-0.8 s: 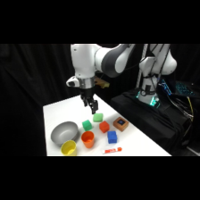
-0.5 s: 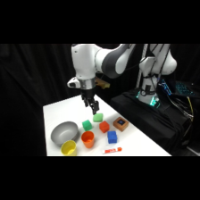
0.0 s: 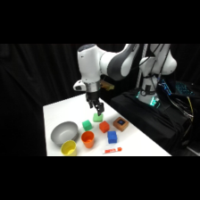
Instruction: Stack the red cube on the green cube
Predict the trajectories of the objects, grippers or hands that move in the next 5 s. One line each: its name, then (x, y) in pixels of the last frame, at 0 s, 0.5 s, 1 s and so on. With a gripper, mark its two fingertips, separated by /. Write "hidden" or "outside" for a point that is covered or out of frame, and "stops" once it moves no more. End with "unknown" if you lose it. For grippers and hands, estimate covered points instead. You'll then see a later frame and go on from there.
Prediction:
red cube: (104, 127) (104, 127) (104, 127) (104, 127) (104, 127) (104, 127) (104, 127) (104, 126) (103, 123) (100, 118) (92, 115)
black robot gripper: (99, 115)/(91, 107) (102, 119)/(94, 111) (105, 122)/(97, 115) (107, 125)/(100, 118) (109, 128)/(101, 120) (109, 130)/(102, 122) (108, 130)/(102, 123) (106, 129)/(102, 124) (105, 126)/(101, 121) (102, 121)/(98, 116) (94, 117)/(91, 113)

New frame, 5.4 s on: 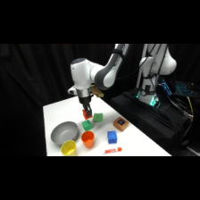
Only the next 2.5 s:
red cube: (87, 114) (85, 117) (85, 120) stops
black robot gripper: (89, 116)/(87, 112) (87, 120)/(85, 115) (86, 122)/(84, 117) (87, 124)/(84, 117) (87, 121)/(83, 113) (86, 116)/(82, 108)

